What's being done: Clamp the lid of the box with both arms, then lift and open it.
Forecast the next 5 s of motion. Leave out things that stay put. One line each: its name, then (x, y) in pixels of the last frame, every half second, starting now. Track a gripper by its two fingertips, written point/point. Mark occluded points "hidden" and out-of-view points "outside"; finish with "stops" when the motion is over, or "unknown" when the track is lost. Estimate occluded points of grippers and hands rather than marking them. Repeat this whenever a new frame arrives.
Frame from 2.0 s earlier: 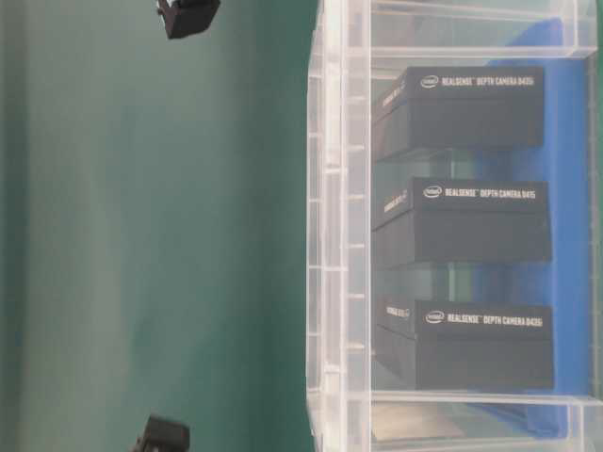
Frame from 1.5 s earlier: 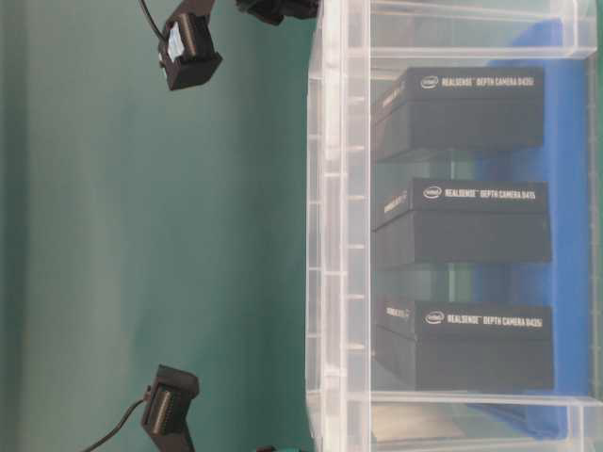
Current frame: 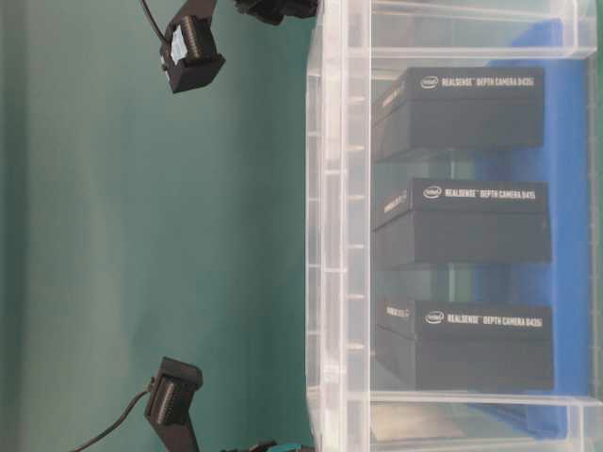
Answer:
clear plastic lid: (332, 224) (320, 224) (297, 223) (276, 222) (253, 219) (249, 216) (227, 215) (223, 219) (228, 222) (246, 224) (335, 226)
right gripper: (335, 11)/(339, 5) (329, 13)/(333, 7) (311, 10)/(315, 5) (289, 9)/(293, 4) (267, 3)/(271, 0) outside outside outside outside outside outside

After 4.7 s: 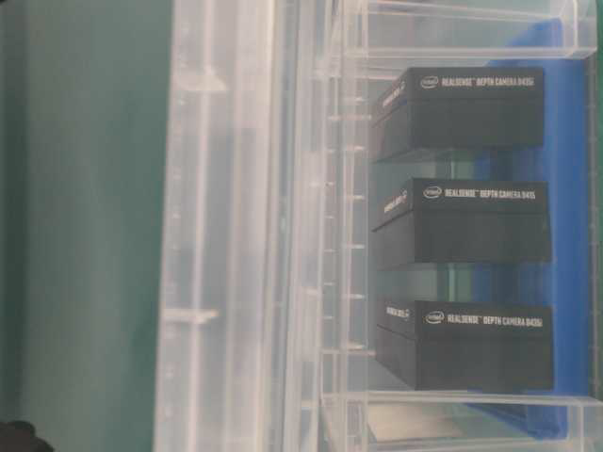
clear plastic lid: (258, 225) (390, 226) (547, 227) (579, 231) hidden hidden hidden hidden hidden hidden hidden
left gripper: outside outside outside outside outside outside outside outside outside (61, 429)/(74, 435) (132, 439)/(145, 444)
right gripper: outside outside outside outside outside outside outside outside outside (89, 44)/(101, 39) (170, 35)/(181, 29)

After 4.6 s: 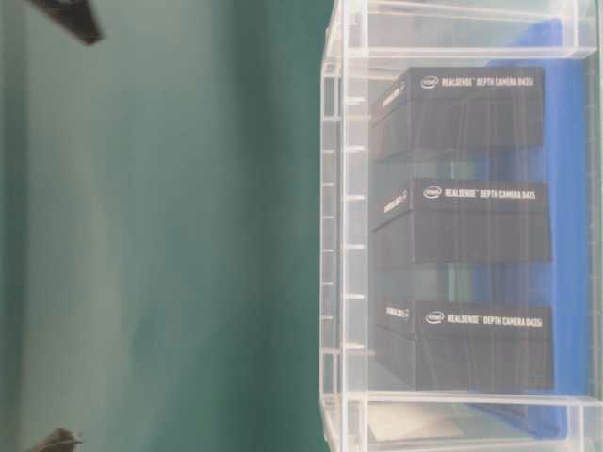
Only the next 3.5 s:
left gripper: (61, 429)/(74, 435) (155, 442)/(169, 447) (167, 442)/(180, 446) (176, 441)/(189, 446) stops
right gripper: (89, 44)/(101, 39) (197, 32)/(207, 26) (212, 36)/(223, 29) (225, 39)/(236, 32) stops

